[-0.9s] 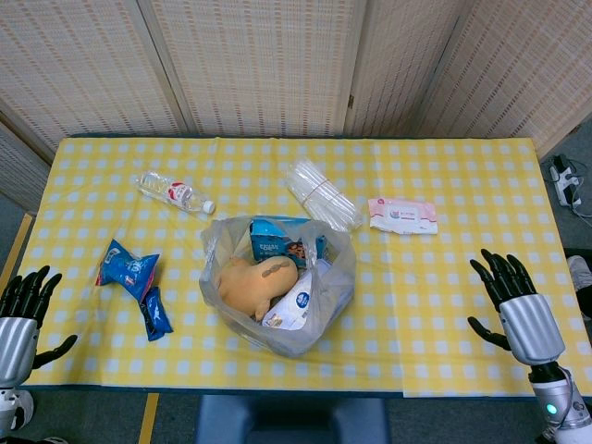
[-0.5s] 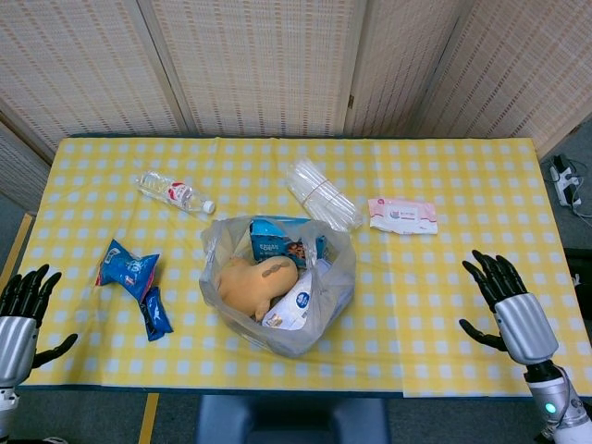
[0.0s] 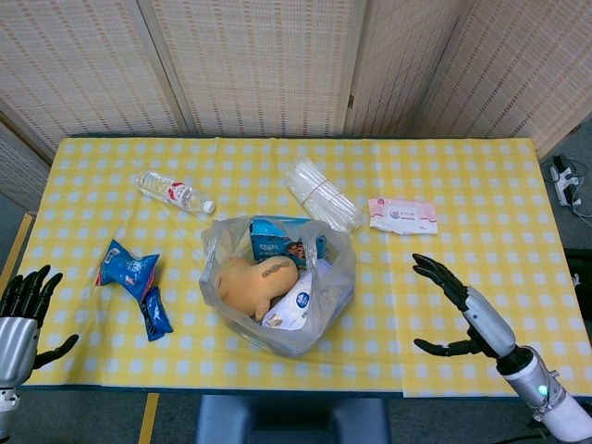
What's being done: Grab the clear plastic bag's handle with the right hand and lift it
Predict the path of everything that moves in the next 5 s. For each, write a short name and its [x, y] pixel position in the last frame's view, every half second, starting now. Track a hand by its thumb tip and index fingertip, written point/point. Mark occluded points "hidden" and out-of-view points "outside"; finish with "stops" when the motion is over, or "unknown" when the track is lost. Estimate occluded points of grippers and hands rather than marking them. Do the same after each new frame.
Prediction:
left robot hand: [78, 336]/[62, 274] [74, 336]/[57, 274] [69, 334]/[50, 272] [65, 334]/[43, 272] [65, 334]/[43, 273] [64, 334]/[41, 272] [64, 334]/[41, 272] [63, 334]/[41, 272] [63, 335]/[39, 273] [60, 334]/[34, 273] [52, 334]/[23, 272]
right robot hand: [414, 341]/[413, 267] [388, 346]/[369, 263] [370, 336]/[347, 257] [355, 332]/[329, 257] [362, 339]/[336, 261] [351, 332]/[325, 254] [339, 329]/[317, 259] [327, 329]/[302, 263] [315, 328]/[282, 263] [299, 324]/[268, 258] [281, 324]/[247, 258]

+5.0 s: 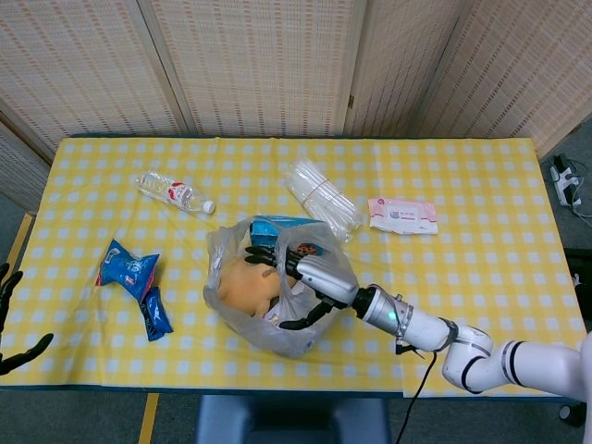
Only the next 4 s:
left robot hand: [52, 334]/[22, 272] [52, 336]/[22, 274] [50, 335]/[19, 272] [49, 336]/[18, 273] [49, 336]/[17, 273] [46, 336]/[11, 274] [45, 335]/[9, 274] [42, 335]/[4, 274] [39, 335]/[1, 274]
right robot hand: [279, 325]/[245, 259] [269, 320]/[235, 254] [257, 320]/[224, 253] [244, 321]/[208, 254] [230, 317]/[193, 249] [217, 314]/[187, 248] [209, 294]/[184, 236] [201, 261]/[190, 243] [215, 234]/[219, 243]

